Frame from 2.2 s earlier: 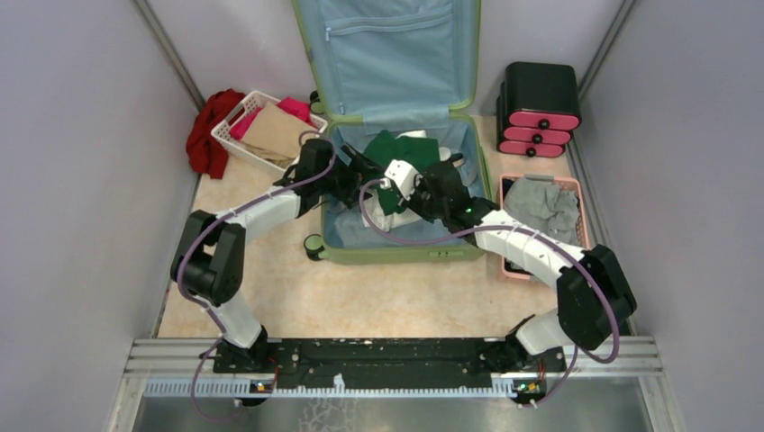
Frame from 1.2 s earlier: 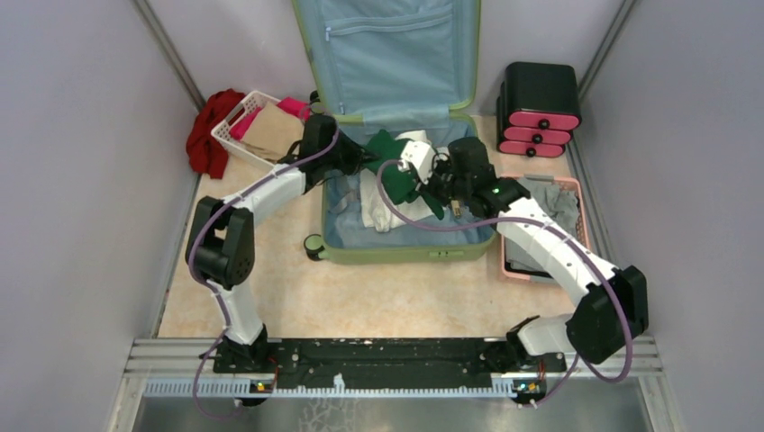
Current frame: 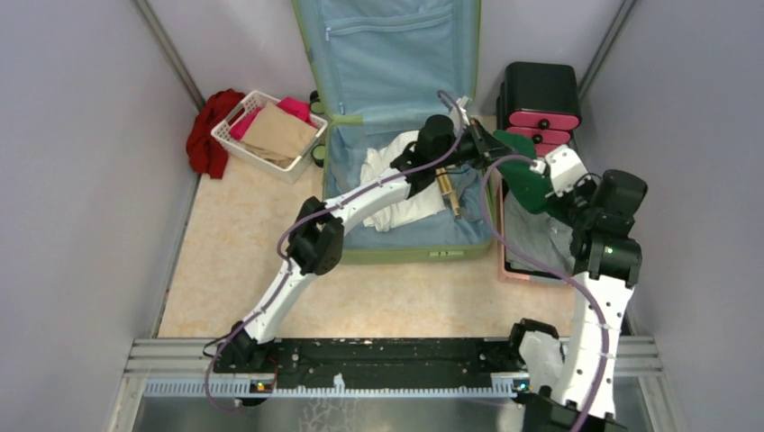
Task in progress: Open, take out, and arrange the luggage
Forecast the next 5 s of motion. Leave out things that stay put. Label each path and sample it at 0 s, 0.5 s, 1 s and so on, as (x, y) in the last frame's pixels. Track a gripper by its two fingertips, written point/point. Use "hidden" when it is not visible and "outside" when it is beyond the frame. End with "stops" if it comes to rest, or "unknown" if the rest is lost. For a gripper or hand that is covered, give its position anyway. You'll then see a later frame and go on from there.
dark green garment: (523, 171) (535, 191) (545, 198) (554, 184) (551, 208) (546, 216) (540, 224) stops
robot's left gripper: (515, 150)/(515, 150) (537, 185)/(537, 185) (536, 186)/(536, 186) (549, 167)/(549, 167) (529, 186)/(529, 185) (512, 189)/(519, 186) (484, 175)/(504, 171) (424, 173)/(448, 190) (359, 196)/(384, 212) (355, 207)/(378, 223) (347, 216)/(372, 228)
robot's right gripper: (577, 195)/(578, 194) (599, 220)/(599, 220) (598, 220)/(599, 219) (621, 194)/(622, 193) (574, 242)/(575, 241) (546, 265)/(553, 258) (548, 251)/(565, 229) (535, 214)/(545, 206) (519, 245)/(524, 243) (529, 199)/(547, 191) (450, 185)/(465, 163)

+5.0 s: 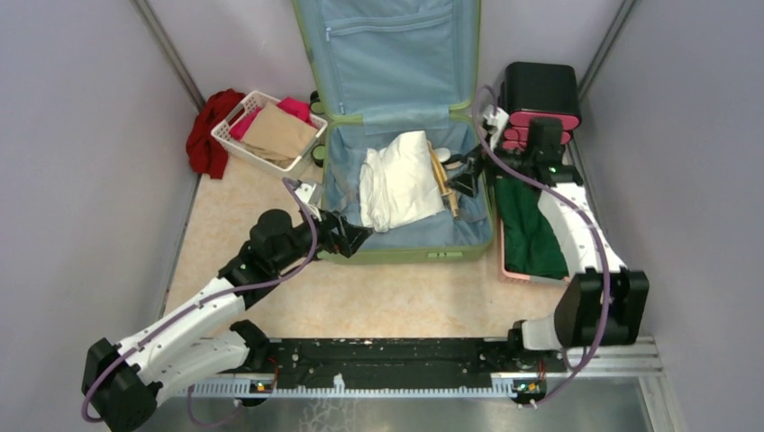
robot's left gripper: (347, 217)/(371, 228) (341, 221)/(367, 228) (340, 216)/(367, 222) (348, 210)/(373, 215) (356, 205)/(377, 204) (358, 196)/(380, 192) (362, 187)/(382, 184) (366, 179)/(389, 176) (370, 167)/(392, 165) (366, 168)/(386, 164) (378, 173)/(384, 171)
robot's right gripper: (445, 182)/(460, 161) (425, 159)/(438, 154) (417, 150)/(427, 148) (412, 148)/(418, 146) (415, 148)/(415, 147) (421, 146)/(421, 146) (435, 147)/(436, 147) (444, 151)/(445, 150) stops

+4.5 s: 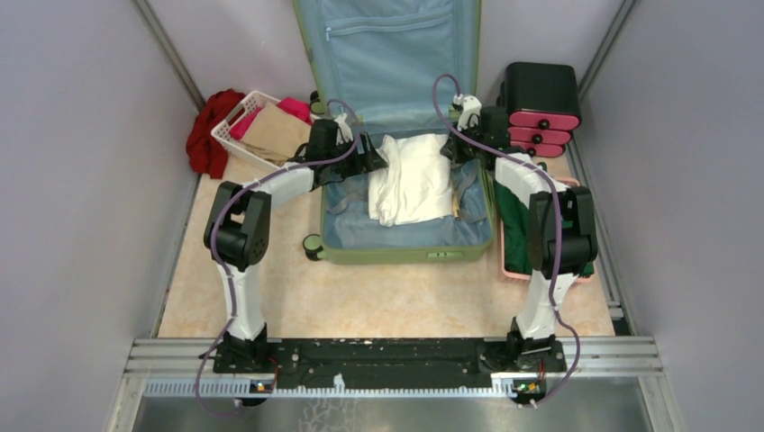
white folded garment: (411, 179) (411, 179) (411, 179) (411, 167) (414, 161) (418, 154) (450, 165) (493, 197) (543, 225) (551, 230) (549, 230)
robot's left gripper: (366, 169)/(386, 164) (378, 173)/(384, 171) (382, 169)/(382, 169) (379, 158)/(379, 158) (379, 151)/(379, 151) (384, 143)/(384, 143) (414, 159)/(414, 159) (458, 187)/(458, 187) (516, 211)/(516, 211) (523, 215)/(526, 214) (502, 202)/(522, 204)
robot's right gripper: (443, 151)/(444, 150) (442, 151)/(443, 151) (442, 150)/(443, 150) (446, 136)/(447, 136) (449, 130)/(449, 129) (456, 124)/(456, 124) (485, 128)/(485, 128) (538, 162)/(539, 162) (595, 194)/(596, 194) (594, 199)/(595, 198) (572, 199)/(599, 192)

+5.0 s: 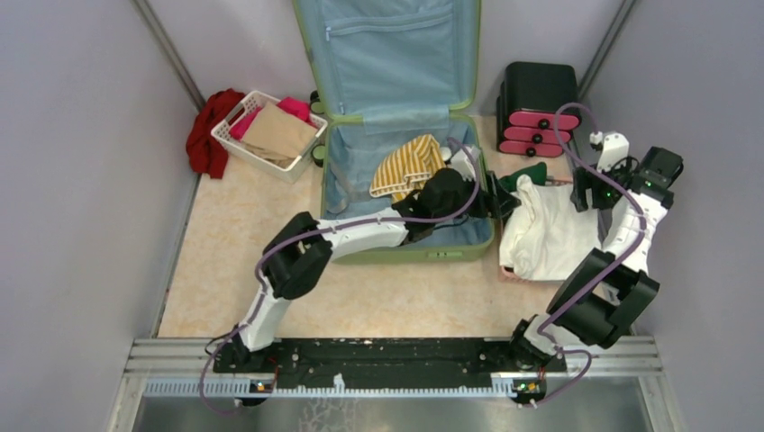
robot's left gripper: (499, 199)/(520, 202) (430, 169)/(457, 188) (367, 173)/(395, 185) (349, 206)/(375, 215) (345, 212)/(371, 219) (349, 212)/(374, 219) (366, 180)/(391, 179) (376, 183)/(394, 175) (395, 192)/(410, 179) (409, 189)/(409, 189) (392, 181)/(392, 181)
robot's right gripper: (574, 198)/(602, 190) (553, 171)/(589, 153) (436, 171)/(453, 158) (409, 160)/(429, 153) (420, 162)/(421, 161) (445, 162)/(445, 162) (450, 171)/(455, 169) (450, 170)/(451, 170) (451, 171)/(451, 171) (450, 170)/(450, 170) (431, 168)/(446, 162)

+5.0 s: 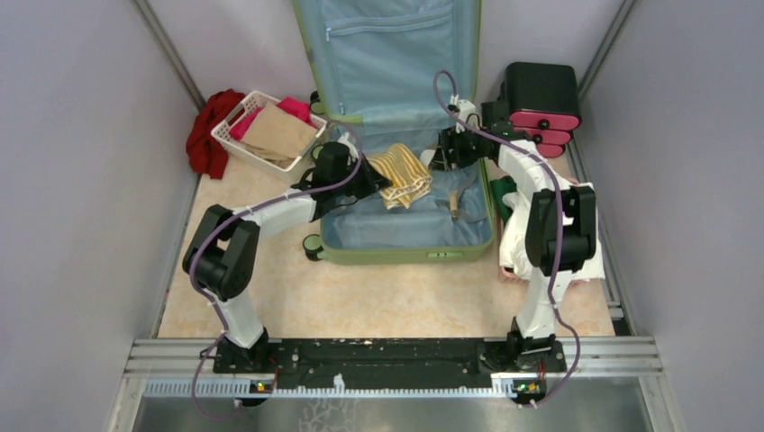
yellow striped garment: (399, 174) (395, 181) (393, 186) (393, 185) (414, 154) (477, 177) (544, 214) (552, 235) stops
robot's left gripper: (391, 183)/(391, 183) (385, 193)/(385, 193) (380, 202)/(380, 202) (382, 202)/(382, 202) (397, 170)/(397, 170) (463, 194)/(463, 194) (525, 233)/(525, 233) (529, 247)/(536, 247) (497, 224)/(517, 231) (453, 199)/(475, 219) (394, 203)/(417, 221)
robot's right gripper: (429, 167)/(445, 162) (419, 183)/(435, 177) (413, 182)/(431, 182) (412, 192)/(413, 192) (436, 145)/(437, 144) (515, 179)/(516, 178) (579, 230)/(580, 230) (579, 259)/(585, 258) (599, 234)/(633, 227) (554, 218)/(562, 214) (534, 238)/(540, 238)

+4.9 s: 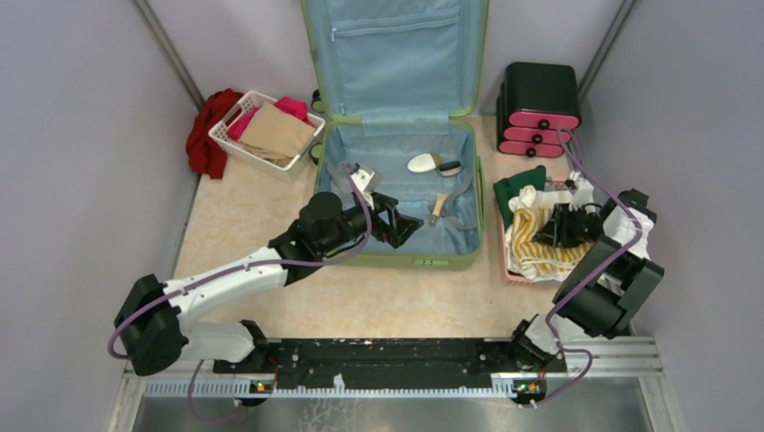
pink drawer with black knob: (542, 116) (542, 116) (542, 116) (542, 116) (542, 116) (542, 116) (543, 123) (546, 133) stops
robot's left gripper: (399, 201)/(423, 220) (354, 202)/(378, 221) (333, 188)/(359, 206) (324, 186)/(348, 197) (320, 187)/(344, 197) stops
robot's right gripper: (534, 239)/(540, 238) (545, 217)/(560, 212) (523, 179)/(547, 168) (528, 119)/(551, 117) (535, 127)/(550, 130) (536, 127)/(547, 130) (536, 129)/(545, 131) (538, 156)/(546, 158) (534, 157)/(561, 163) (510, 164)/(534, 150) (450, 181)/(452, 145)

